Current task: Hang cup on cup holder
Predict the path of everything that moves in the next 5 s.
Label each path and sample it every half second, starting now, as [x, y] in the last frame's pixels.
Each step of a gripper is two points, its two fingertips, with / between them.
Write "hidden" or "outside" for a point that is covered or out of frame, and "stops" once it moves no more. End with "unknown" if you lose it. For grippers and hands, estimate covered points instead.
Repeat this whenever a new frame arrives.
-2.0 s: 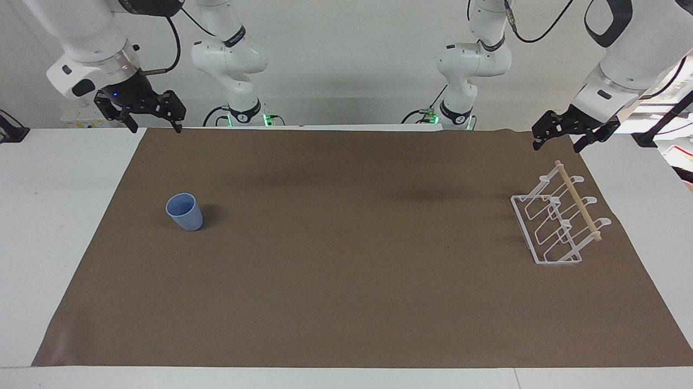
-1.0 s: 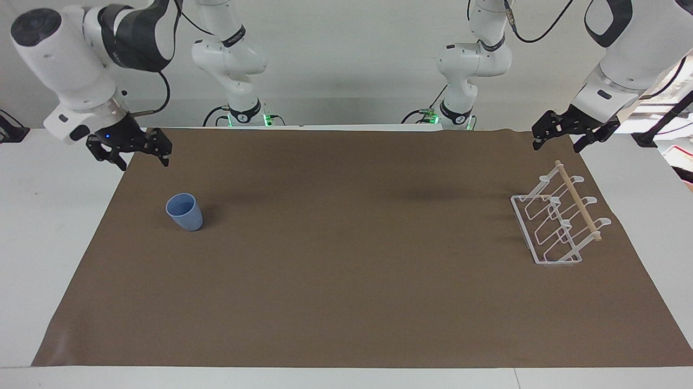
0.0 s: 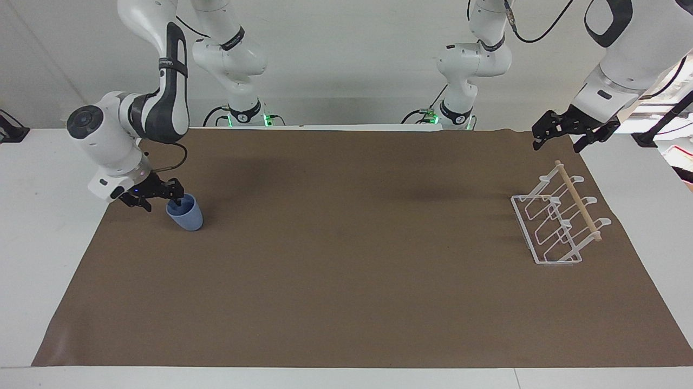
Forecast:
blue cup: [184, 212] [183, 212] [186, 208] [217, 181] [276, 150] [331, 149] [359, 149] [365, 150] [364, 152] [358, 156] [358, 156]
robot's left gripper: [538, 146]/[576, 148] [538, 146]/[576, 148] [538, 146]/[576, 148] [538, 146]/[576, 148] [522, 146]/[558, 143] [453, 145]/[473, 127] [396, 133]/[401, 108] [399, 154]/[397, 128] [384, 174]/[381, 148] [373, 171]/[372, 152] [373, 171]/[372, 152]
robot's right gripper: [151, 209]/[179, 204] [161, 209]/[179, 206] [172, 208]/[174, 208] [202, 185]/[203, 185] [265, 155]/[266, 154] [319, 152]/[320, 151] [347, 152]/[348, 151] [352, 152]/[353, 152] [350, 153]/[352, 153] stops

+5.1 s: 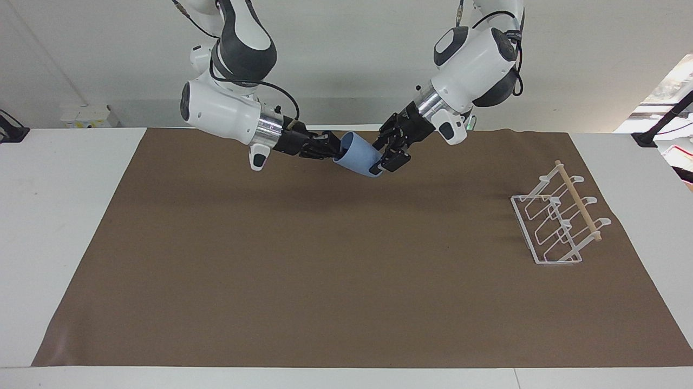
blue cup: [358, 156] [373, 162] [446, 172] [519, 183] [560, 194] [566, 211] [576, 211] [573, 217] [563, 225] [556, 232] [555, 233]
robot's left gripper: [373, 171]/[371, 152] [387, 178]/[384, 158] [457, 184]/[457, 164] [536, 189]/[536, 166] [569, 203]/[567, 178] [576, 217]/[572, 192] [589, 216]/[581, 191] [584, 221]/[577, 198] [578, 223]/[567, 193] [585, 214]/[570, 184] [581, 196]/[574, 163]
robot's right gripper: [345, 156]/[351, 154] [284, 169]/[305, 161] [198, 154]/[231, 152] [146, 118]/[190, 120] stops

